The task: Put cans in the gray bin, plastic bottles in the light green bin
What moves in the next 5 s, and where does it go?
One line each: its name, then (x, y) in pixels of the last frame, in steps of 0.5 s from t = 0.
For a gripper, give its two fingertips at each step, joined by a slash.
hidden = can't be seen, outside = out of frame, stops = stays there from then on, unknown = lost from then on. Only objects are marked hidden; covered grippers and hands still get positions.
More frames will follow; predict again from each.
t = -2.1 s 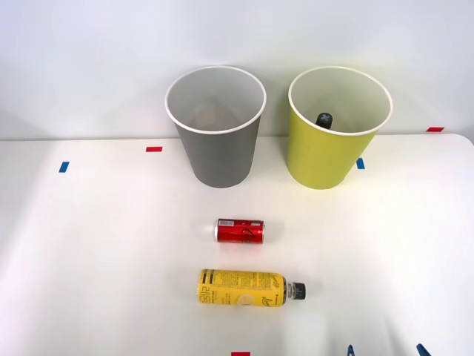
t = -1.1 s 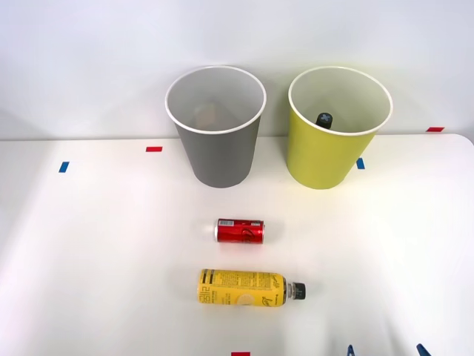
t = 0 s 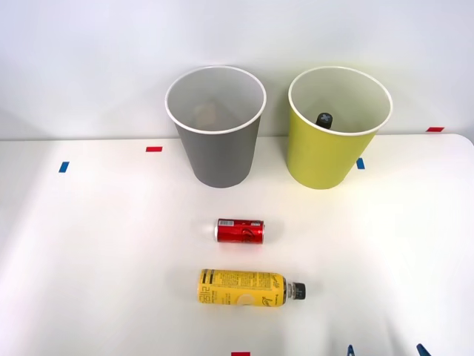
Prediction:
robot's right gripper: (353, 350)/(417, 349) (353, 350)/(417, 349) (353, 350)/(417, 349) (353, 350)/(417, 349) (353, 350)/(417, 349) (353, 350)/(417, 349) (348, 350)/(410, 348) (342, 322)/(401, 316) (326, 299)/(379, 284) (311, 291)/(360, 268) (290, 295)/(328, 254)

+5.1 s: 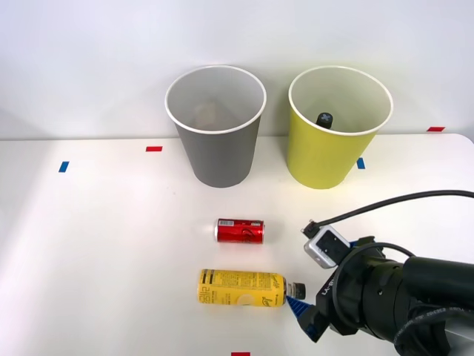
yellow-labeled plastic bottle: (247, 289) (247, 289) (247, 289) (247, 289) (247, 289) (247, 289) (247, 289) (247, 289) (247, 289) (244, 283) (239, 275)
robot's right gripper: (291, 297)/(325, 252) (298, 321)/(304, 257) (273, 325)/(268, 263) (261, 331)/(251, 269) (236, 326)/(226, 267) (230, 319)/(222, 263) (223, 312)/(218, 258) (225, 319)/(219, 265) (227, 317)/(222, 264) (224, 313)/(221, 266) (223, 289)/(223, 279)

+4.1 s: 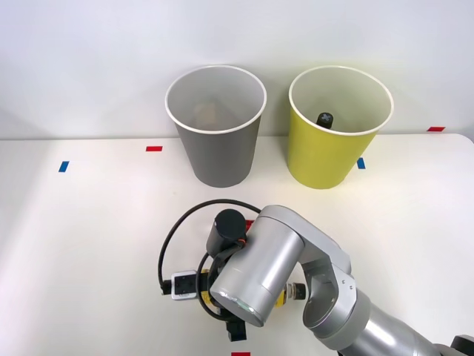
yellow-labeled plastic bottle: (247, 289) (242, 281) (237, 273) (231, 263) (218, 246) (227, 195) (238, 139) (284, 86) (330, 42) (351, 26) (363, 21)
robot's right gripper: (227, 318)/(223, 266) (223, 307)/(221, 270) (221, 287)/(220, 278) (202, 259)/(203, 250) (189, 236)/(192, 227) (186, 188)/(192, 179) (215, 112)/(223, 106) (270, 50)/(280, 45) (329, 1)/outside outside outside

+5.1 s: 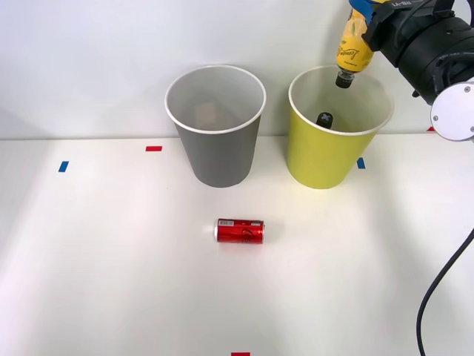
yellow-labeled plastic bottle: (366, 19) (353, 64) (339, 109) (338, 116) stops
robot's right gripper: outside outside (343, 35)/(397, 24) (386, 99)/(443, 91) (385, 174)/(438, 175) (378, 229)/(435, 231) (381, 255)/(440, 256) (377, 271)/(437, 271) (376, 289)/(433, 291) (372, 321)/(430, 318) (348, 345)/(405, 337)

